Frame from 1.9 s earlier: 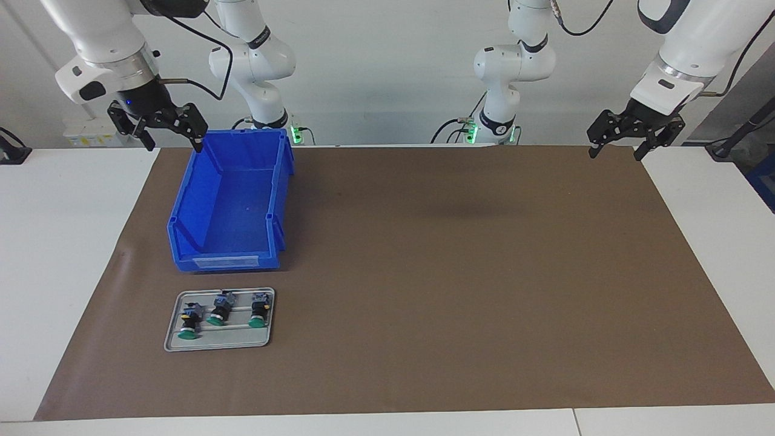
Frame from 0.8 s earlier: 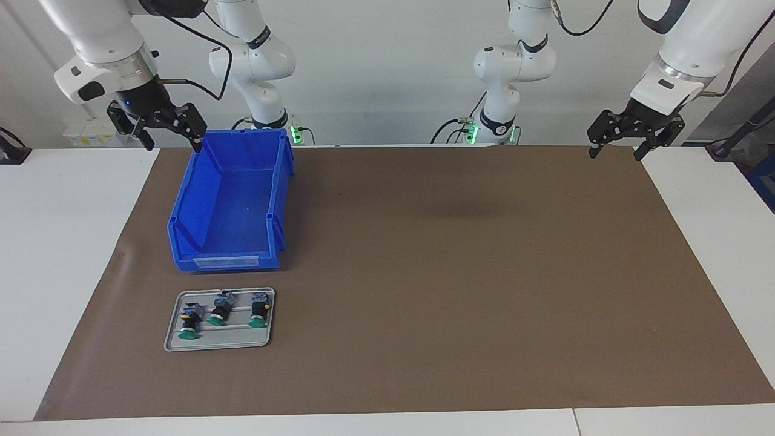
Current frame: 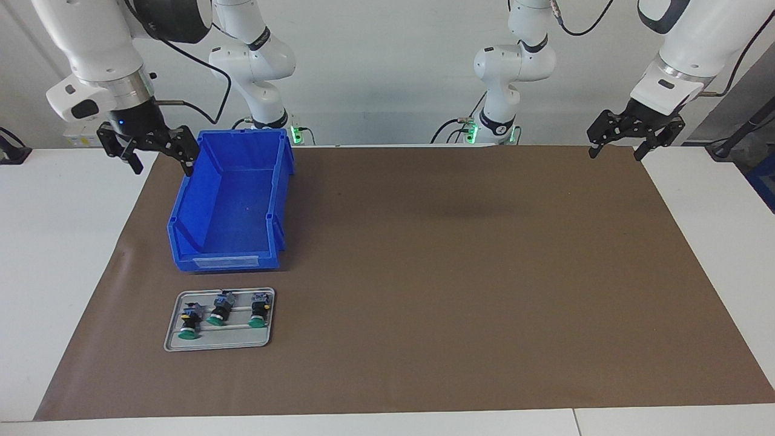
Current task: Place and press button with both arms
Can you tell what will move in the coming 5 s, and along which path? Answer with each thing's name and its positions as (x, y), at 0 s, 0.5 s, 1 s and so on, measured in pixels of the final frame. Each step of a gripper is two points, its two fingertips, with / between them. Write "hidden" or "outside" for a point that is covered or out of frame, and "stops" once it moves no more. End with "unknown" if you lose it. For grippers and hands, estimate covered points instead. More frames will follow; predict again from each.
green-capped push button: (220, 308) (220, 308) (220, 308) (220, 308) (219, 309) (212, 308) (247, 300) (332, 273) (400, 247) (417, 245) (418, 243)
robot's left gripper: (595, 154)/(637, 156) (595, 154)/(637, 156) (595, 154)/(637, 156) (595, 154)/(637, 156) (595, 154)/(637, 156) (595, 154)/(637, 156) (595, 154)/(637, 156) (595, 154)/(637, 156) (588, 154)/(631, 156) (578, 153)/(622, 161) (566, 157)/(610, 173)
robot's right gripper: (142, 169)/(189, 171) (159, 256)/(202, 257) (192, 301)/(230, 302) (204, 302)/(239, 304) (215, 304)/(232, 305) (209, 302)/(220, 307) (253, 291)/(257, 302) (365, 258)/(366, 269) (421, 242)/(423, 251) (419, 244)/(420, 253) (420, 236)/(423, 254)

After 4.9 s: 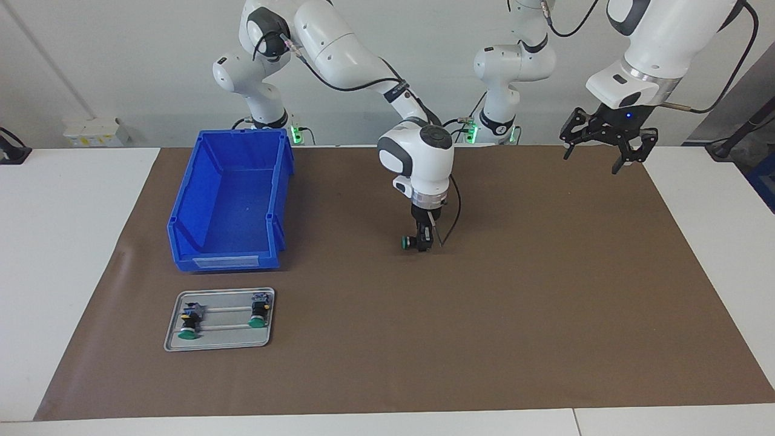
robot's left gripper: (567, 157)/(611, 172) (561, 155)/(599, 180) (512, 167)/(536, 197) (454, 190)/(469, 218) (428, 208)/(442, 236) (407, 225)/(421, 251) (399, 227)/(408, 252) (400, 232)/(409, 256) (403, 237)/(409, 255) (405, 241)/(410, 253) (417, 239)/(425, 252)
robot's right gripper: (420, 238)/(423, 252) (413, 230)/(421, 254) (344, 231)/(359, 256) (258, 227)/(281, 249) (185, 197)/(223, 209) (152, 167)/(195, 173) (167, 167)/(210, 170) stops

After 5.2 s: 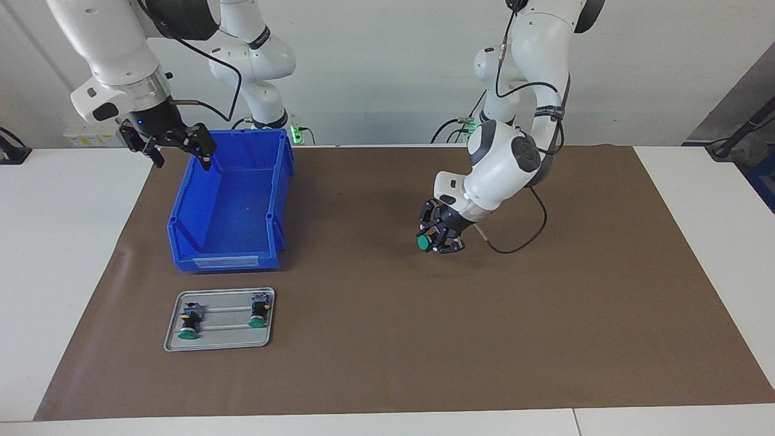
green-capped push button: (432, 243) (441, 251) (448, 248) (449, 238) (451, 233) (454, 233) stops
robot's left gripper: (420, 238)/(428, 250) (429, 246)/(437, 259) (445, 245)/(454, 258) (446, 233)/(455, 245) (445, 224)/(453, 236) (449, 226)/(458, 237) (449, 221)/(464, 240) (458, 223)/(473, 243) (471, 217)/(484, 240) (482, 216)/(500, 241) (489, 216)/(507, 241)

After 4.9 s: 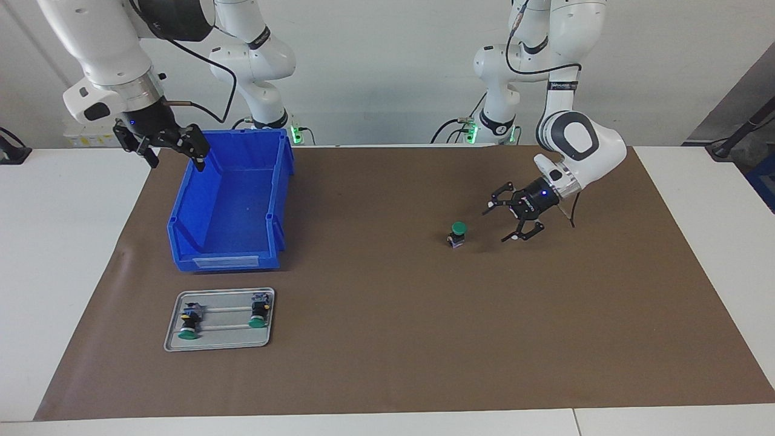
robot's left gripper: (487, 216)/(505, 240) (498, 215)/(519, 239) (496, 213)/(521, 232) (488, 222)/(510, 231) (476, 224)/(477, 224) (461, 229)/(461, 229) (461, 230)/(461, 231) (467, 213)/(487, 219) (523, 192)/(561, 197) (579, 160)/(622, 165) (573, 157)/(618, 163)
robot's right gripper: (158, 164)/(201, 168) (157, 165)/(200, 168) (157, 165)/(200, 168) (156, 165)/(199, 168) (157, 165)/(200, 168) (157, 165)/(200, 168) (157, 165)/(200, 168) (159, 165)/(202, 168) (237, 172)/(280, 173) (351, 194)/(390, 197) (414, 208)/(450, 210)

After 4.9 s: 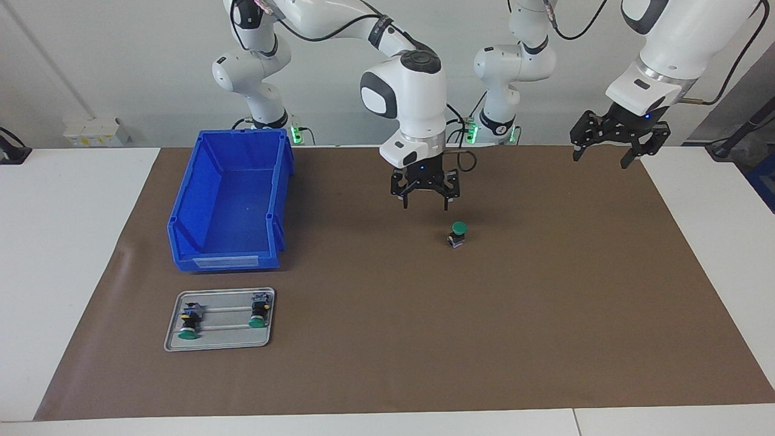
green-capped push button: (457, 235) (457, 235) (457, 235) (457, 235) (457, 235) (457, 235) (452, 234) (409, 233) (304, 232) (232, 223) (224, 223)
robot's right gripper: (406, 206)/(443, 208) (436, 218)/(470, 217) (444, 229)/(477, 226) (442, 235)/(475, 230) (445, 237)/(471, 233) (451, 237)/(467, 234) (449, 236)/(463, 234) (403, 232)/(421, 231) (282, 235)/(302, 233) (223, 227)/(241, 225) (212, 226)/(228, 223)

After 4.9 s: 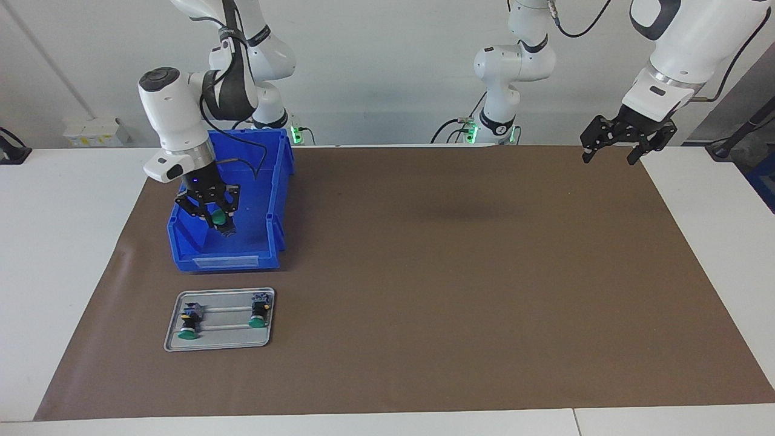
green-capped push button: (223, 223) (227, 224) (231, 225) (237, 225) stops
robot's right gripper: (214, 226)/(231, 223) (218, 229)/(233, 227) (222, 228)/(237, 226) (224, 228)/(239, 226) (214, 225)/(248, 222) (199, 204)/(237, 202) (155, 171)/(198, 173) (142, 176)/(186, 178) (146, 166)/(192, 168) (152, 164)/(198, 167) (148, 157)/(194, 160)

